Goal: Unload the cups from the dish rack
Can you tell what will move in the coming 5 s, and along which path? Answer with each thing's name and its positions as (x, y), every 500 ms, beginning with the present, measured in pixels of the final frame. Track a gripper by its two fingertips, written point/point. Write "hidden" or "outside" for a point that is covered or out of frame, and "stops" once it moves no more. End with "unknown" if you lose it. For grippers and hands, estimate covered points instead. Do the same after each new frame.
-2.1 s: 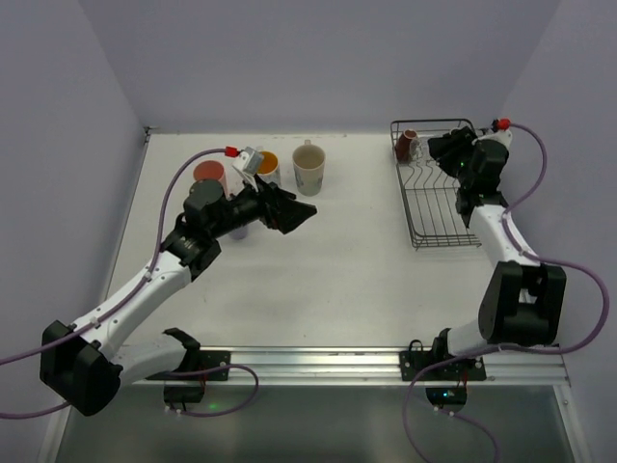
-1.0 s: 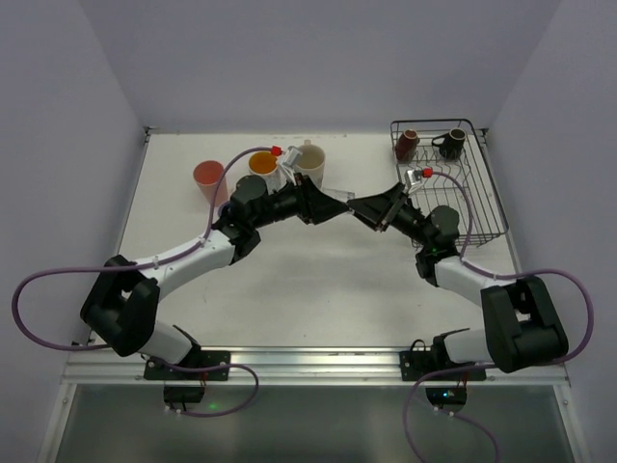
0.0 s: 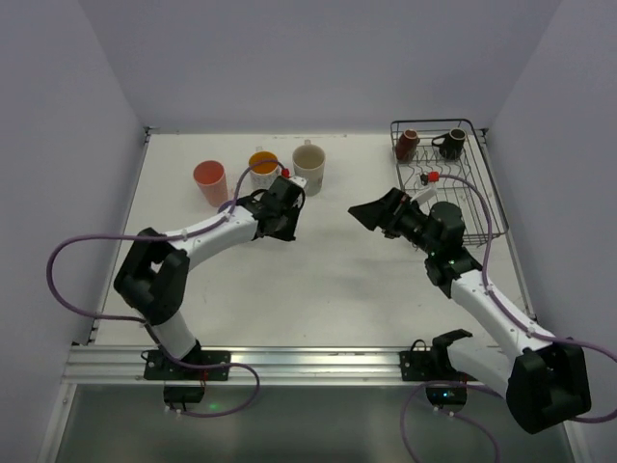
robot's left gripper: (287, 235)/(290, 235) (274, 229)/(285, 233) (269, 217)/(291, 223) (260, 179)/(289, 191) (261, 205)/(288, 219) (264, 206)/(290, 222) (258, 201)/(284, 220) (263, 203)/(287, 224) (264, 205)/(288, 226) (268, 207)/(291, 227) (270, 207)/(293, 227)
robot's right gripper: (351, 209)/(367, 214) (357, 217)/(379, 221) (363, 200)/(387, 205) (399, 154)/(425, 166) (407, 130)/(430, 140) (401, 125)/(422, 136) (397, 136)/(414, 148) (397, 131)/(415, 147) (406, 135)/(418, 145) (408, 129)/(425, 140) (411, 117)/(433, 130)

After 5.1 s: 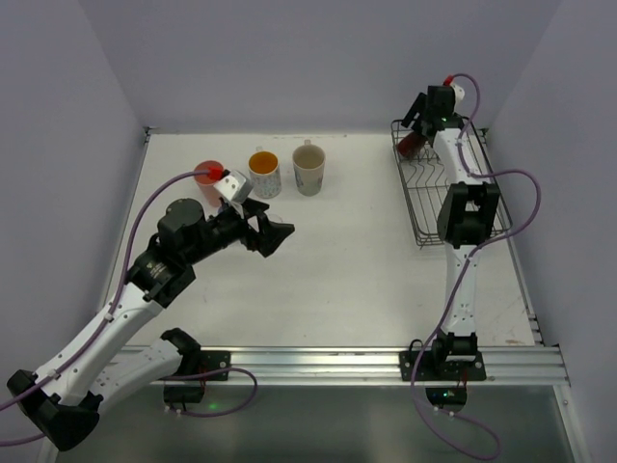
reddish-brown mug: (412, 145) (413, 144) (414, 144) (417, 136) (393, 173) (365, 203) (350, 201) (331, 207) (310, 214) stops
robot's left gripper: (270, 207)/(293, 227) (270, 208)/(293, 228) (273, 207)/(296, 227) (291, 204)/(312, 218) (331, 196)/(346, 202) (346, 195)/(356, 199) (354, 203)/(356, 204) (330, 211)/(332, 211) (315, 225)/(316, 225) (311, 212)/(322, 216) (299, 192)/(326, 201)
robot's right gripper: (409, 122)/(431, 135) (414, 131)/(428, 140) (416, 129)/(431, 138) (422, 119)/(437, 129) (400, 164)/(407, 173) (375, 189)/(377, 195) (362, 192)/(363, 199) (365, 198)/(376, 210) (386, 194)/(408, 205) (401, 172)/(428, 184) (445, 145)/(469, 163)

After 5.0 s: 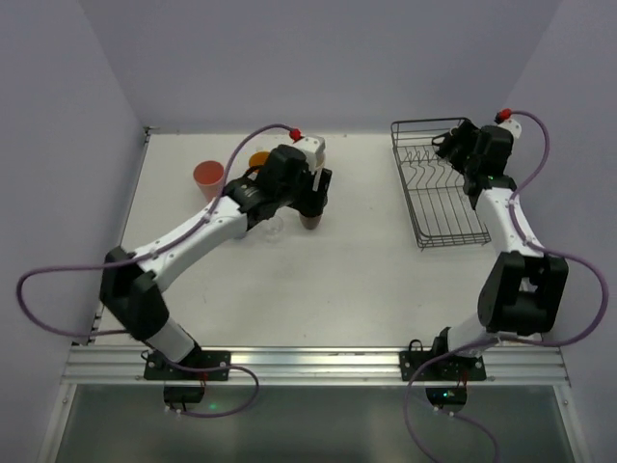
black mug: (451, 144) (451, 144) (451, 144) (451, 144) (451, 144) (448, 144) (437, 145) (434, 141) (440, 136) (434, 135) (431, 130)
robot's left gripper: (299, 192)/(326, 201) (273, 200)/(300, 215) (271, 206)/(298, 222) (271, 206)/(298, 222) (263, 201)/(290, 217) (259, 199)/(287, 216) (269, 201)/(295, 218) (302, 198)/(326, 211) (348, 177)/(369, 187) (377, 155)/(397, 165) (390, 147)/(408, 155)
robot's right gripper: (445, 145)/(469, 162) (453, 122)/(468, 132) (446, 128)/(466, 139) (454, 123)/(471, 134) (451, 127)/(466, 136) (453, 130)/(466, 139) (437, 131)/(451, 139) (442, 124)/(452, 134) (454, 124)/(459, 136) (451, 127)/(454, 140) (450, 122)/(449, 134)

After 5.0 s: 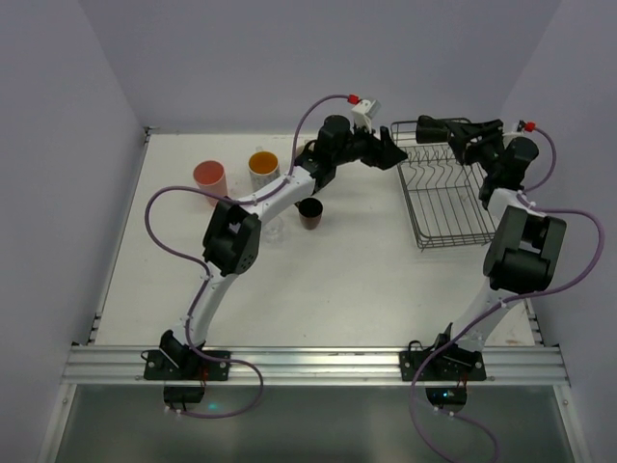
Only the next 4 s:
black mug: (431, 130) (417, 138) (397, 148) (363, 155) (354, 213) (352, 215) stops
robot's left gripper: (391, 147)/(408, 154) (399, 142)/(414, 150) (402, 154)/(404, 155) (371, 151)/(374, 153) (358, 219)/(362, 221) (355, 220)/(358, 222) (350, 215)/(362, 224) (357, 162)/(388, 180) (238, 144)/(277, 162)
robot's right gripper: (449, 123)/(448, 135) (433, 131)/(431, 142) (414, 142)/(410, 152) (417, 147)/(420, 163) (439, 166)/(458, 177) (438, 178)/(460, 188) (437, 178)/(459, 188) (440, 168)/(464, 174) (448, 178)/(478, 169)

